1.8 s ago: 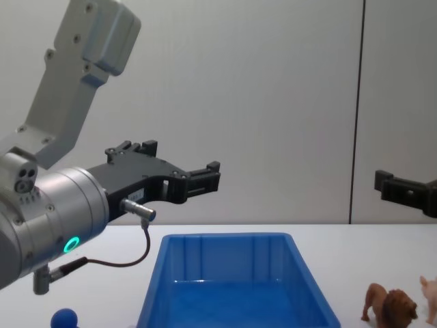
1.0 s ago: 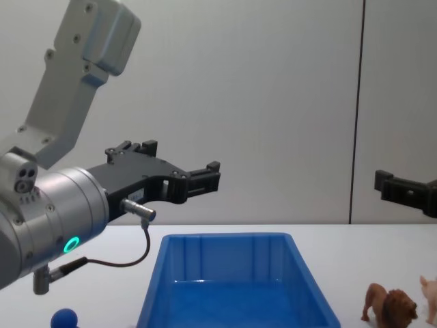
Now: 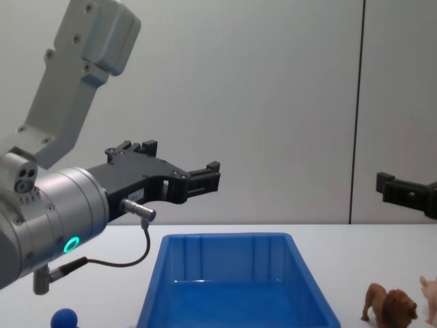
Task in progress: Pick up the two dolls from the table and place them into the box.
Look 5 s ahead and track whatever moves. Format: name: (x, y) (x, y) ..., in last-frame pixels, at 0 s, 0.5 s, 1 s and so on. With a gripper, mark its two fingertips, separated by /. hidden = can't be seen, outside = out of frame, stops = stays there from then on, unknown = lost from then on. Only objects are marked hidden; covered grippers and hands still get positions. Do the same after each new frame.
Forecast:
pink toy pig: (434, 299) (434, 299) (434, 299) (434, 299) (434, 299) (428, 269) (422, 238) (390, 211) (316, 239) (256, 305) (241, 313)
right gripper: (383, 182)/(436, 174) (401, 203)/(436, 193) (428, 238)/(436, 226) (436, 272)/(436, 259) (436, 307)/(436, 291) (426, 279)/(436, 266) (416, 251)/(434, 241) (383, 226)/(405, 219) (310, 220)/(336, 213) (260, 231)/(301, 223) (274, 230)/(329, 219)

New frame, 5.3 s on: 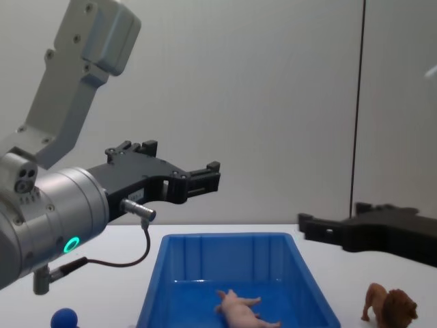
pink toy pig: (241, 313) (241, 313) (241, 313) (241, 313) (239, 313) (236, 312) (232, 312) (215, 310) (200, 307) stops
brown toy lion: (390, 307) (390, 307) (390, 307) (389, 305) (372, 302) (332, 298) (291, 294) (263, 305) (242, 318) stops
left gripper: (151, 148)/(214, 170) (151, 148)/(214, 170) (151, 148)/(214, 170) (151, 148)/(214, 170) (151, 148)/(214, 170) (151, 148)/(214, 170) (151, 148)/(214, 170) (151, 148)/(214, 170) (151, 148)/(214, 170) (150, 149)/(213, 172) (127, 178)/(190, 198)
right gripper: (304, 222)/(362, 210) (347, 245)/(408, 232) (367, 284)/(424, 269) (375, 303)/(417, 288) (362, 289)/(392, 277) (318, 252)/(352, 240) (274, 215)/(311, 203) (277, 209)/(325, 196) (299, 211)/(358, 197) (348, 210)/(413, 199) (368, 210)/(433, 200)

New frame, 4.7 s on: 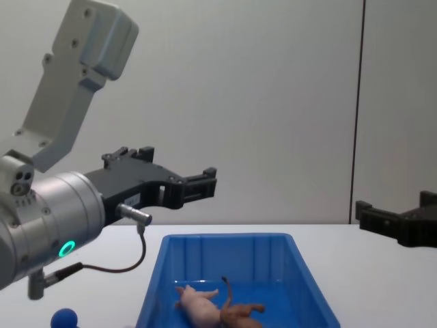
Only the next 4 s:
round blue doll: (65, 325) (65, 325) (65, 325) hidden (66, 325) (83, 282) (116, 236) (164, 249) (186, 314)
left gripper: (147, 154)/(211, 176) (113, 193)/(176, 212) (66, 246)/(130, 262) (42, 296)/(98, 310) (52, 312)/(83, 320) (66, 265)/(97, 270) (98, 218)/(127, 220) (163, 176)/(194, 182) (209, 159)/(245, 169)
right gripper: (362, 210)/(427, 200) (372, 210)/(436, 200) (376, 210)/(436, 201) stops

